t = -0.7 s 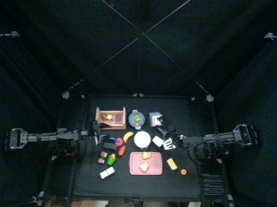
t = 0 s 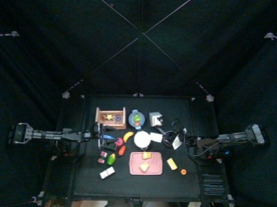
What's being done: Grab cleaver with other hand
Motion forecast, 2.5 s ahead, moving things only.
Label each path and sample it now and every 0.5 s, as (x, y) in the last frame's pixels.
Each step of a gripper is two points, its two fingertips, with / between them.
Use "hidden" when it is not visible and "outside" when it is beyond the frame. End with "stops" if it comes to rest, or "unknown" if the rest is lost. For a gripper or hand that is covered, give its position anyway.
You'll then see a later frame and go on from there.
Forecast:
white toy cleaver with black handle: (158, 138) (154, 137) stops
robot's left gripper: (117, 131)/(117, 141) (128, 129)/(129, 137) (135, 134)/(135, 142) (139, 131)/(137, 138) (142, 133)/(139, 140) (142, 134)/(138, 139)
robot's right gripper: (164, 140)/(167, 136) (160, 139)/(162, 133) stops

